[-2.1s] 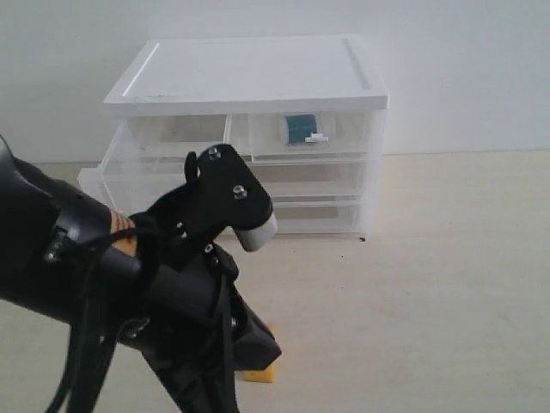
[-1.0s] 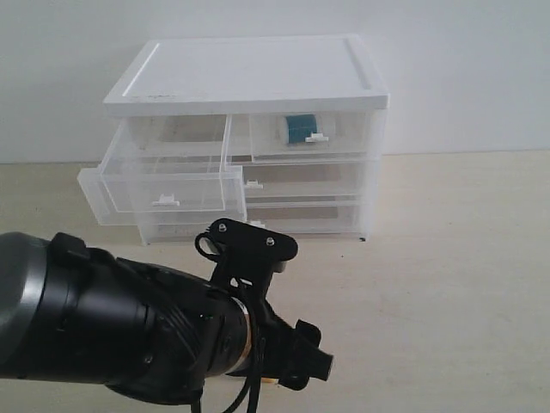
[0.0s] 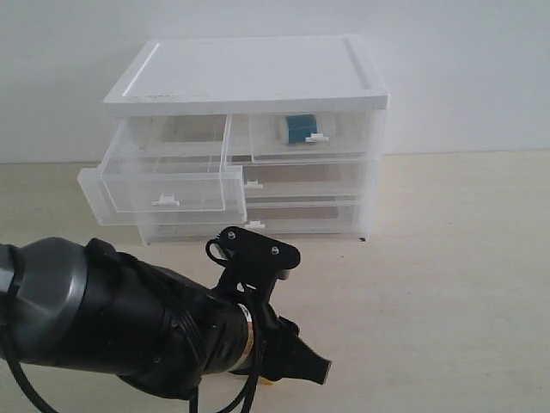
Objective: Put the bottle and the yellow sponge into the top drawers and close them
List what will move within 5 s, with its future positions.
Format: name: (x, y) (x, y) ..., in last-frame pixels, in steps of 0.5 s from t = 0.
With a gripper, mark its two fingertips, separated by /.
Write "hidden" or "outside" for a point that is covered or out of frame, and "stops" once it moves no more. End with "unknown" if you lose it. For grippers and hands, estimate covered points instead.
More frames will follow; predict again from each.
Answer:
yellow sponge: (260, 355) (295, 290) (266, 205) (164, 116) (152, 132) (168, 145) (171, 165) (172, 176) stops
robot's left gripper: (255, 333)/(289, 348) (301, 289)/(335, 316) (240, 139)/(278, 168) (135, 89)/(169, 120) (140, 104)/(162, 138) (163, 116)/(186, 138) (168, 128)/(193, 144) (158, 107)/(199, 131) (128, 130)/(131, 133) (145, 217)/(147, 219) (162, 201)/(165, 203)

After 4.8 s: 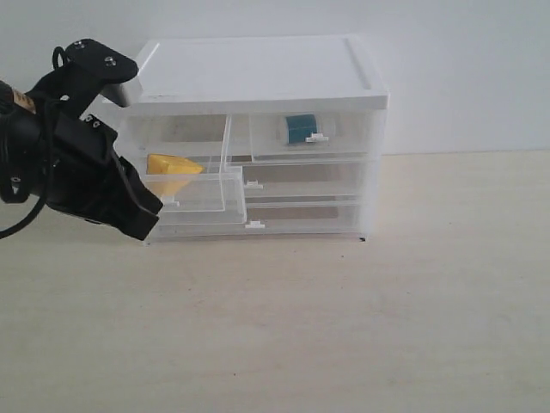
yellow sponge: (172, 176) (172, 176) (172, 176) (173, 169) (180, 147) (185, 130) stops
small clear plastic drawer: (168, 169) (168, 169) (168, 169) (171, 163) (180, 143) (187, 128) stops
robot's left gripper: (153, 207)/(156, 209) (166, 177)/(168, 179) (161, 186)/(164, 188) (171, 188)/(173, 190) (184, 156)/(186, 158) (181, 132)/(183, 134) (172, 144)/(174, 146) (102, 126)/(105, 128) outside outside outside

